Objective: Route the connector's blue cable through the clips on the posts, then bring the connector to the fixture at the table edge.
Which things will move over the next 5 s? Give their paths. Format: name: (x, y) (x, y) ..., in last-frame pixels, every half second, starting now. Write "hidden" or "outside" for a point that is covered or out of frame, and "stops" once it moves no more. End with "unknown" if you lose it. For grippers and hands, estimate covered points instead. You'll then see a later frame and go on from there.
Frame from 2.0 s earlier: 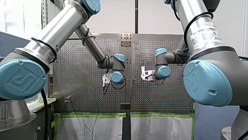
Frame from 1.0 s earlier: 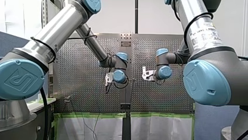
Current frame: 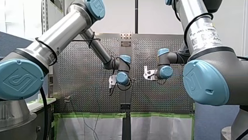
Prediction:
robot's left gripper: (128, 82) (127, 82) (127, 82) (126, 83) (124, 81) (123, 80) (122, 80) stops
robot's right gripper: (153, 77) (155, 77) (156, 77) (158, 77) (159, 77) (158, 77) (159, 74) (158, 77) stops

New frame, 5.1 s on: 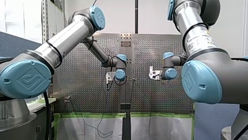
robot's left gripper: (122, 78) (124, 79) (126, 78) (129, 82) (132, 83) (134, 81) (135, 81) (134, 81) (133, 81) (134, 81) (137, 76)

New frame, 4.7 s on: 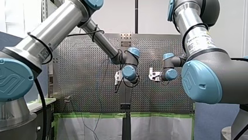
thin blue cable: (104, 95) (104, 95) (104, 95) (105, 95) (105, 94) (105, 94) (105, 94) (105, 93) (107, 92) (109, 90) (112, 87)
robot's left gripper: (135, 80) (135, 73) (129, 69) (125, 63) (120, 57) (118, 59) (115, 65) (109, 79) (108, 81) stops
robot's right gripper: (156, 78) (156, 79) (156, 79) (158, 80) (159, 80) (157, 80) (157, 80) (159, 77) (160, 66) (164, 55) (170, 50)

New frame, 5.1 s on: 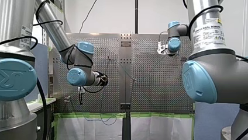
thin blue cable: (112, 87) (114, 86) (117, 85) (117, 85) (117, 85) (117, 85) (117, 85) (117, 85) (118, 85) stops
robot's left gripper: (107, 80) (105, 79) (104, 80) (102, 80) (101, 81) (101, 81) stops
robot's right gripper: (171, 52) (174, 59) (182, 61) (182, 59) (181, 61) (180, 61) (176, 61) (178, 58) (184, 60) stops

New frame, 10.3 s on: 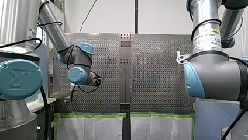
robot's left gripper: (99, 81) (98, 81) (98, 82) (98, 82) (98, 81) (98, 81) (98, 81) (98, 77) (96, 77) stops
robot's right gripper: (180, 59) (179, 60) (178, 62) (177, 64) (175, 63) (174, 63) (168, 66) (160, 68) (153, 66) (146, 67) (140, 72)

